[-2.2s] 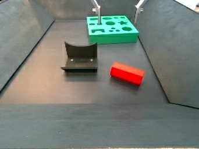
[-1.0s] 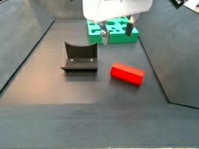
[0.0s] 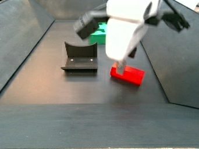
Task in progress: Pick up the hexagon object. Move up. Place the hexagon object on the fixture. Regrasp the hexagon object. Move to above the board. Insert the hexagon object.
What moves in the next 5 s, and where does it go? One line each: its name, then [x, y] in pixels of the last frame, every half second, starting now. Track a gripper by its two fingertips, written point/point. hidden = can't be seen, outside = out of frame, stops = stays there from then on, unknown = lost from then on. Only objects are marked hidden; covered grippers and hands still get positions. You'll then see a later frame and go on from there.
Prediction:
red hexagonal peg: [127, 74] [128, 73] [128, 73] [127, 72] [126, 69] [127, 62] [130, 50] [133, 34] [135, 18] [125, 8] [114, 0]
gripper: [120, 71]/[130, 57] [130, 83]/[137, 69] [129, 87]/[136, 73] [131, 82]/[134, 75] [130, 79]/[134, 73] [130, 73]/[134, 67] [132, 64]/[136, 58] [135, 49]/[139, 44] [140, 33]/[144, 28] [119, 10]/[128, 8] outside

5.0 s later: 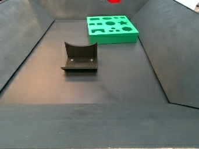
red hexagonal peg: [114, 0] [103, 5] [91, 9] [85, 18] [84, 30] [83, 42] [81, 52] stops
gripper: outside outside [83, 18]/[96, 18] [74, 19]/[86, 19] [75, 35]/[87, 34] [76, 52]/[86, 52] [75, 60]/[85, 60] [68, 55]/[90, 56] [64, 41]/[89, 41] [63, 21]/[89, 20] [65, 5]/[91, 3]

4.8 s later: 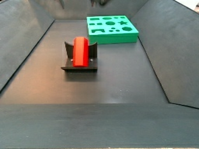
red hexagonal peg: [81, 52] [81, 52] [81, 52] [81, 52] [81, 52] [81, 52] [81, 52] [81, 51] [80, 51] [80, 50] [77, 43]
gripper: [64, 7]/[90, 5] [65, 5]/[91, 3] [65, 7]/[91, 4] [65, 6]/[92, 4] [65, 5]/[93, 4] [64, 4]/[92, 2] [68, 20]/[94, 18] [70, 38]/[94, 36] [71, 50]/[93, 48] [70, 51]/[93, 49] [72, 43]/[83, 43]

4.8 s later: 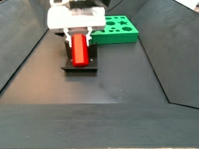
red hexagonal peg: [80, 50] [73, 34] [65, 17] [60, 2] hidden hidden hidden hidden hidden [115, 0] [118, 3]
gripper: [75, 48]/[85, 47] [68, 34]/[80, 34] [60, 12]/[74, 13] outside outside outside outside outside outside outside outside

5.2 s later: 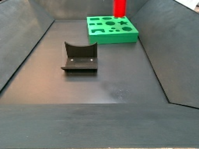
red hexagonal peg: [120, 4] [123, 7] [124, 13] [126, 15] [127, 16] [128, 17] stops
gripper: outside [119, 2]/[128, 2] [119, 9]/[128, 9] [121, 11]/[130, 11] [122, 12]/[131, 13] [124, 14]/[132, 14] stops

